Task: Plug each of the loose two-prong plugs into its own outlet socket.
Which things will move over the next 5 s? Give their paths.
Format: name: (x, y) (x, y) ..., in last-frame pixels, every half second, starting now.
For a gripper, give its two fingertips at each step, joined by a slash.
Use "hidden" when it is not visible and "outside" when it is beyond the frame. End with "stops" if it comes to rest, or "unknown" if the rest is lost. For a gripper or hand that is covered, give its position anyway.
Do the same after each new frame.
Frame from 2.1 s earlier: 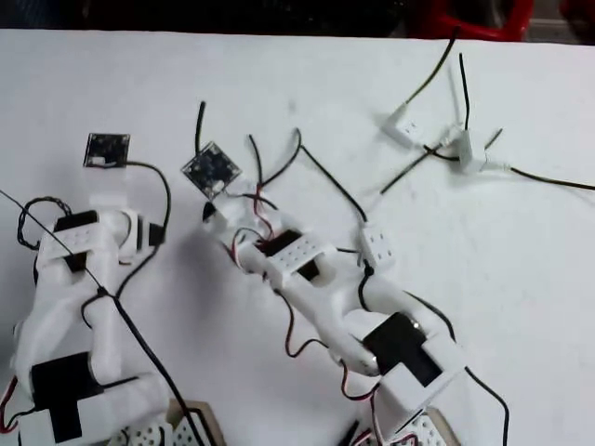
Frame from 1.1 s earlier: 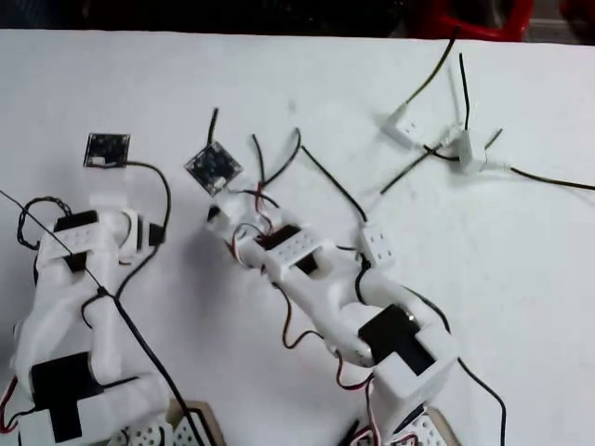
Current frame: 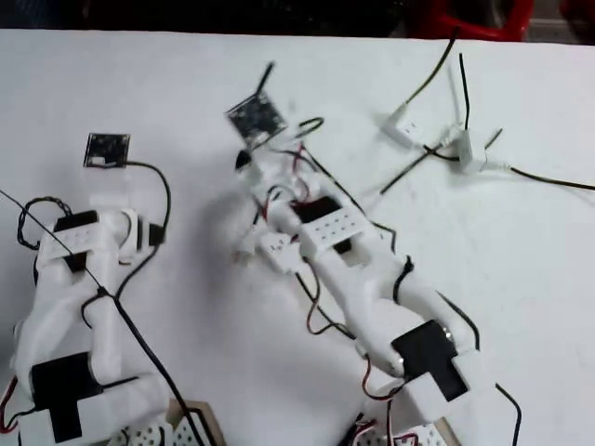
white socket with black wire: (278, 251) (278, 251) (278, 251) (278, 251) hidden hidden hidden (287, 273) stops
right gripper: (241, 155)/(255, 150) (310, 113)/(325, 109) (322, 140)/(346, 135) (298, 194)/(325, 181) (253, 238)/(278, 222) (232, 253)/(256, 237) (234, 255)/(259, 239) (239, 257)/(264, 242) (242, 257)/(265, 243) (245, 258)/(266, 244) (241, 252)/(261, 239)

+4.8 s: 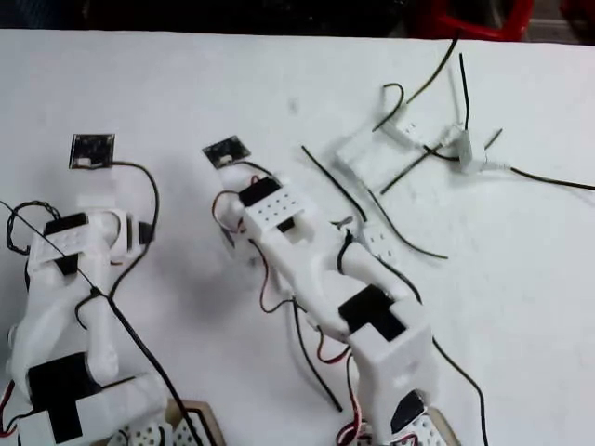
white plug with black wire: (247, 251) (243, 242) (237, 241) (236, 239) (235, 237) (238, 235) (241, 234) (247, 234) (265, 240) (275, 238) (282, 242)
left gripper: (131, 242)/(116, 242) (131, 242)/(116, 242) (131, 242)/(116, 242) (131, 242)/(116, 242) (131, 242)/(116, 242) (132, 242)/(117, 242) (132, 243)/(118, 243) (133, 243)/(118, 243) (141, 236)/(128, 235) (184, 215)/(181, 208) (224, 215)/(225, 202)
right gripper: (244, 256)/(264, 242) (236, 247)/(255, 236) (229, 244)/(245, 236) (229, 242)/(244, 233) (228, 240)/(243, 231) (231, 238)/(246, 229) (234, 236)/(249, 227) (240, 236)/(255, 227) (258, 242)/(274, 233) (267, 244)/(284, 236) (274, 248)/(291, 241)

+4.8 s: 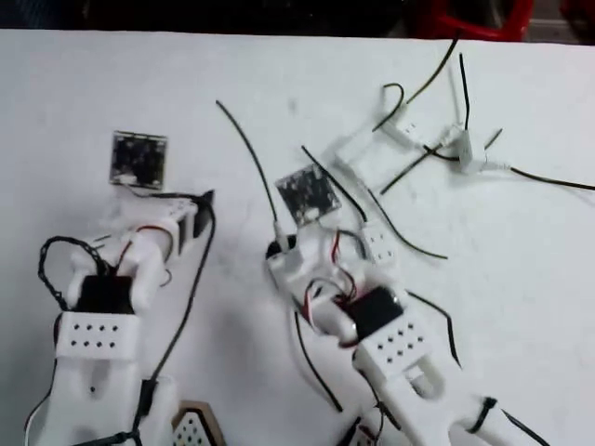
white plug with black wire: (281, 238) (283, 249) (284, 259) (346, 210) (403, 177) (432, 173) stops
white socket with black wire: (287, 273) hidden hidden hidden (287, 273) (287, 273) (290, 270) (295, 264) (301, 257) (302, 256) (297, 250)
left gripper: (210, 202)/(212, 191) (244, 236)/(245, 218) (278, 269)/(278, 245) (273, 266)/(273, 251) (284, 258)/(282, 248) (307, 268)/(300, 255) (306, 288)/(296, 273) (296, 264)/(286, 253) (286, 241)/(277, 233) (308, 256)/(294, 240) (310, 264)/(293, 242)
right gripper: (272, 245)/(290, 238) (275, 253)/(291, 246) (278, 261)/(293, 255) (338, 207)/(353, 210) (395, 171)/(409, 181) (427, 164)/(438, 178) stops

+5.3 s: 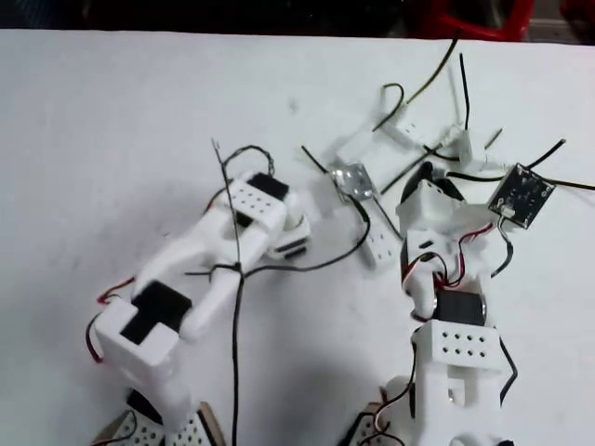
white plug with black wire: (432, 173) (432, 173) (359, 192) (298, 220) (295, 220) hidden hidden hidden hidden hidden hidden
white socket with black wire: (292, 245) (285, 242) (284, 242) (284, 242) (284, 242) (284, 242) (285, 245) (286, 230) (307, 183) (356, 139) (386, 155)
left gripper: (299, 257)/(284, 236) (293, 241)/(282, 228) (222, 236)/(218, 225) (194, 262)/(191, 252) (187, 266)/(184, 257) stops
right gripper: (427, 164)/(438, 178) (427, 164)/(438, 178) (350, 189)/(368, 194) (290, 222)/(306, 219) (286, 224)/(302, 219) (288, 223)/(304, 218) (291, 228)/(307, 223) (292, 218)/(308, 212) (314, 174)/(329, 170) (369, 128)/(386, 127) (414, 140)/(437, 141)

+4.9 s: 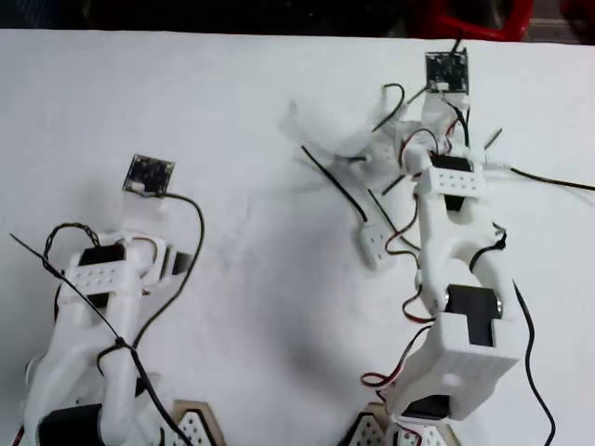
white plug with black wire: hidden (407, 147) (407, 147) (407, 147) (404, 136) stops
white plug with black wire: hidden (451, 137) (451, 137) hidden hidden hidden hidden hidden (433, 201) (425, 216) (414, 235)
right gripper: (403, 137)/(425, 137) (457, 152)/(485, 158) (448, 158)/(475, 163) (439, 151)/(465, 155) (438, 140)/(458, 145) (441, 136)/(456, 141) (443, 132)/(458, 137) (451, 142)/(466, 147) (428, 190)/(447, 194) (422, 212)/(439, 209) (423, 224)/(435, 214)

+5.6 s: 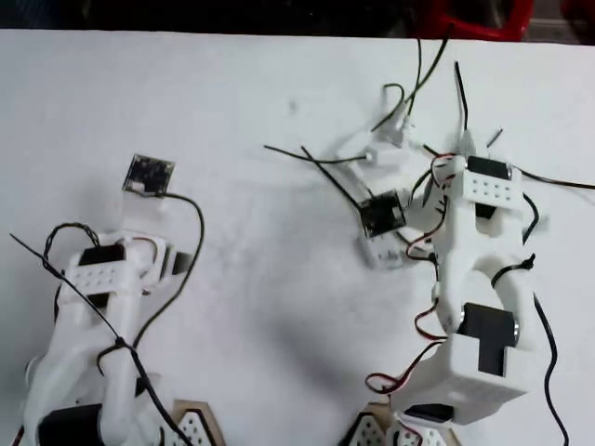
white plug with black wire: (402, 258) (408, 266) (411, 269) (408, 267) (407, 265) (407, 265) (413, 253) (420, 238) (412, 227) (344, 231) (276, 236)
left gripper: (187, 267)/(183, 257) (187, 267)/(183, 257) (187, 267)/(183, 257) (187, 267)/(183, 257) (187, 267)/(183, 257) (187, 267)/(183, 257) (187, 267)/(183, 257) (187, 267)/(183, 257) (190, 263)/(187, 253) (207, 242)/(207, 230) (224, 221)/(227, 207)
right gripper: (423, 240)/(431, 220) (428, 237)/(443, 221) (429, 241)/(451, 237) (405, 256)/(431, 260) (396, 258)/(421, 269) (402, 257)/(416, 271) (408, 249)/(421, 258) (414, 237)/(428, 242) (405, 229)/(420, 229) (336, 233)/(352, 228) (268, 236)/(283, 228)

